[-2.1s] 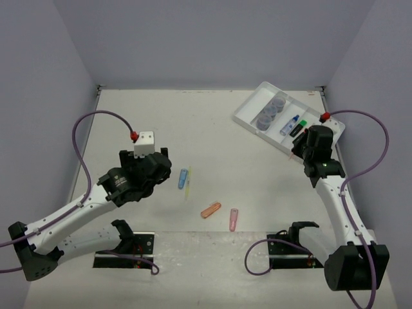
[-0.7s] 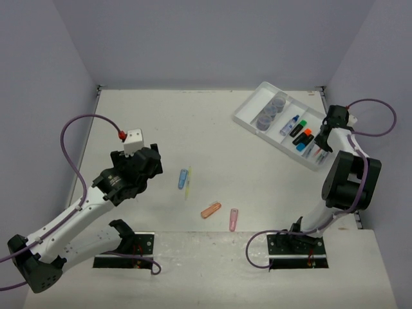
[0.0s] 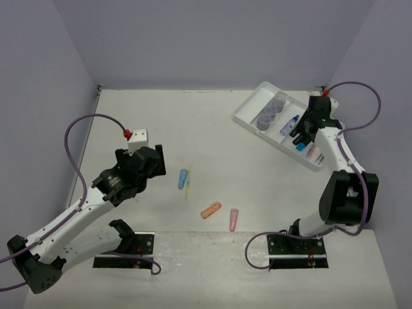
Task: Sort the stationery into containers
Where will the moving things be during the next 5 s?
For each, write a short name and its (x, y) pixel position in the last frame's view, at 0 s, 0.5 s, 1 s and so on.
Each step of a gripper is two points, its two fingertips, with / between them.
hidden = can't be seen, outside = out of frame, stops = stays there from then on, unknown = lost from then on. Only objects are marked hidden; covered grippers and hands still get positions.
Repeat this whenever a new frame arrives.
slim yellow highlighter pen: (188, 183) (188, 183) (188, 183) (188, 183) (189, 183) (186, 182) (176, 176) (165, 171) (160, 168) stops
robot's left gripper: (133, 164)/(158, 161) (153, 165)/(176, 166) (176, 178)/(194, 181) (184, 182)/(191, 183) (187, 184)/(191, 185) (191, 184)/(191, 184) (175, 152)/(175, 152) (160, 169)/(161, 169) stops
robot's right gripper: (301, 131)/(310, 136) (254, 155)/(265, 157) (249, 155)/(257, 156) (247, 156)/(254, 157) (247, 157)/(254, 157) (246, 156)/(253, 156) (238, 164)/(245, 163) (213, 191)/(220, 188) (215, 197)/(219, 193) (212, 201)/(216, 196) (213, 204)/(217, 199)

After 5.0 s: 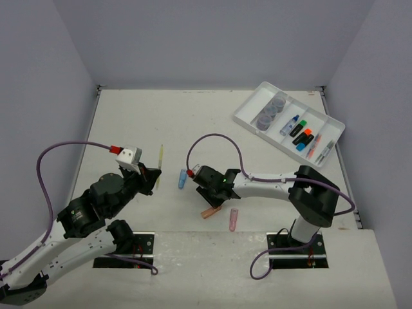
slim yellow highlighter pen: (160, 167) (160, 167) (160, 167) (161, 168) (173, 174) (196, 187) (200, 188) (204, 187) (208, 182) stops
clear pen cap: hidden hidden hidden hidden hidden (227, 199) (229, 177) (230, 159) (225, 153) (220, 151) (218, 152)
robot's left gripper: (160, 170)/(160, 170) (160, 170)/(160, 170) (160, 170)/(161, 170) (161, 170)/(161, 170) (174, 175)/(174, 175) (195, 197)/(195, 197) (197, 199)/(197, 199) (204, 187)/(204, 187) (208, 183)/(208, 183) stops
robot's right gripper: (213, 204)/(217, 199) (213, 205)/(217, 200) (213, 204)/(216, 202) (218, 197)/(218, 196) (219, 175)/(219, 174) (228, 211)/(227, 210) (225, 196)/(225, 195) (230, 154)/(230, 153) (226, 151)/(226, 150) (219, 151)/(219, 151) (218, 153)/(218, 152)

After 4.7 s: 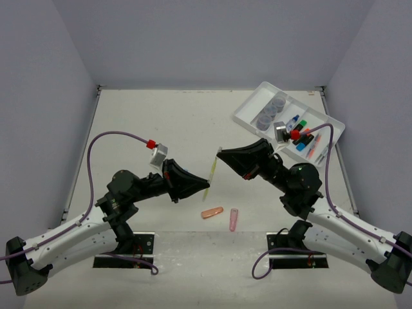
slim yellow highlighter pen: (210, 180) (210, 179) (210, 178) (212, 174) (216, 170) (216, 170) (216, 172) (216, 175) stops
robot's left gripper: (209, 182)/(209, 183) (209, 183)/(209, 183) (209, 182)/(209, 182) (211, 177)/(211, 177) (215, 173)/(216, 175) (220, 175)/(220, 175) (220, 178)/(220, 178) stops
robot's right gripper: (219, 152)/(219, 152) (218, 153)/(218, 152) (217, 154)/(217, 153) (215, 156)/(215, 155) (212, 164)/(212, 163) (211, 165)/(212, 163) (217, 156)/(223, 145) (216, 150)/(217, 148) (216, 151)/(217, 151) (216, 152)/(216, 152) (218, 154)/(218, 154)

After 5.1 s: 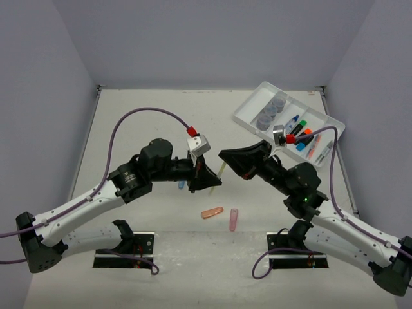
slim yellow highlighter pen: (218, 176) (224, 164) (237, 153) (287, 146) (309, 144) (313, 147) stops
clear pen cap: hidden (230, 145) (243, 135) hidden hidden hidden (321, 141) stops
blue correction tape: (183, 179) (183, 179) (183, 179) (183, 179) (183, 179) (183, 179) (183, 179) (183, 179) (183, 179) (183, 178) (197, 178)
robot's left gripper: (222, 179)/(222, 179) (227, 169)/(227, 169) (218, 155)/(228, 174) (151, 151)/(176, 156) (134, 158)/(159, 156) (141, 160)/(165, 160) (144, 159)/(168, 161) (149, 163)/(173, 165) (169, 176)/(189, 178) (178, 179)/(186, 180) (189, 179)/(193, 180)
robot's right gripper: (218, 154)/(219, 153) (220, 160)/(220, 160) (230, 152)/(230, 151) (290, 144)/(290, 144) (325, 141)/(325, 141) (324, 144)/(327, 146) (306, 129)/(315, 134) (251, 156)/(263, 156) (245, 159)/(258, 158) (245, 159)/(258, 158) (237, 162)/(255, 159)

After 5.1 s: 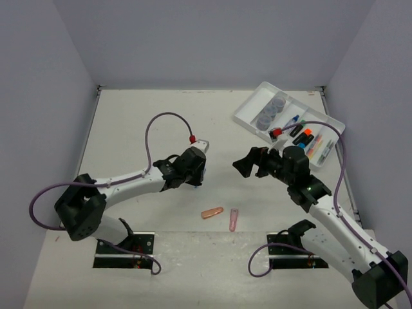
blue correction tape: (200, 178) (225, 174) (224, 174) (240, 152) (252, 116) (252, 106) stops
robot's left gripper: (198, 177)/(202, 178) (224, 173)/(227, 175) (225, 173)/(227, 175) (203, 163)/(222, 172) (177, 164)/(198, 173) (174, 171)/(195, 179) (199, 196)/(217, 211) (200, 198)/(215, 217) (204, 200)/(215, 218) (211, 206)/(216, 213) (205, 208)/(211, 215)
robot's right gripper: (234, 163)/(250, 160) (226, 169)/(231, 168) (225, 170)/(226, 170) (237, 155)/(239, 156) (254, 104)/(256, 105) (249, 97)/(263, 103) (257, 131)/(279, 130) (263, 143)/(284, 143) (259, 146)/(280, 145) stops

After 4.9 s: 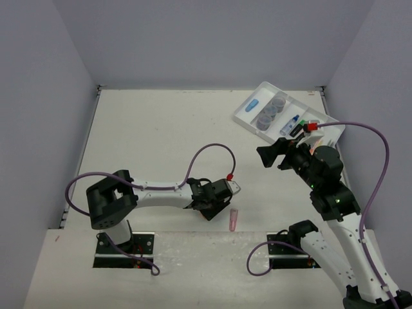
orange correction tape: (212, 212) hidden hidden hidden (248, 147) (258, 102) (255, 111) stops
robot's left gripper: (206, 207)/(212, 215) (206, 210)/(209, 214) (220, 181)/(223, 184) (227, 177)/(231, 180) (215, 163)/(235, 176) (162, 164)/(187, 171) (152, 169)/(177, 175) (138, 170)/(164, 172) (120, 167)/(145, 160) (128, 167)/(153, 162) (130, 166)/(155, 163)
robot's right gripper: (259, 147)/(279, 146) (257, 149)/(277, 147) (243, 154)/(255, 154) (225, 169)/(229, 169) (234, 157)/(235, 157) (261, 91)/(263, 92) (252, 96)/(266, 103) (236, 134)/(259, 136) (227, 198)/(248, 197) (228, 218)/(238, 217) (227, 216)/(231, 216)

